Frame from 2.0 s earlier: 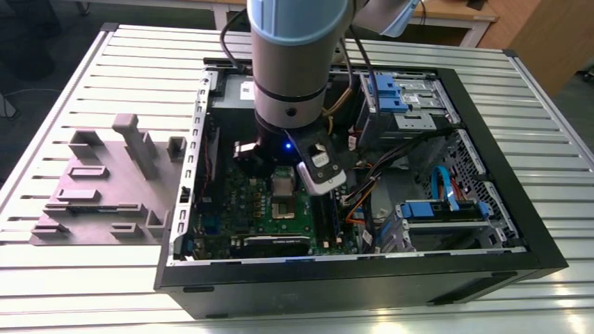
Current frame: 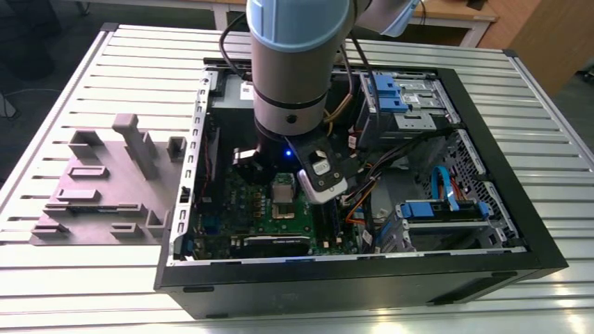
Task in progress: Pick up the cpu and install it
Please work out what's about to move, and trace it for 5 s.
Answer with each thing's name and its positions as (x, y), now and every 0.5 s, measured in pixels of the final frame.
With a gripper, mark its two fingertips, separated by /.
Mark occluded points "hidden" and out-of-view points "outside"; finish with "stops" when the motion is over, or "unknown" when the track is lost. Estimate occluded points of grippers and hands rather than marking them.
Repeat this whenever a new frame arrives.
silver square CPU: (282, 193) (282, 194) (282, 196) (283, 196) (284, 197) (284, 200) stops
gripper: (298, 198)/(274, 198) (298, 198)/(274, 199) (298, 200)/(274, 200) (299, 201)/(275, 201) (300, 201)/(277, 202) (300, 204)/(277, 205) (300, 206)/(277, 207) stops

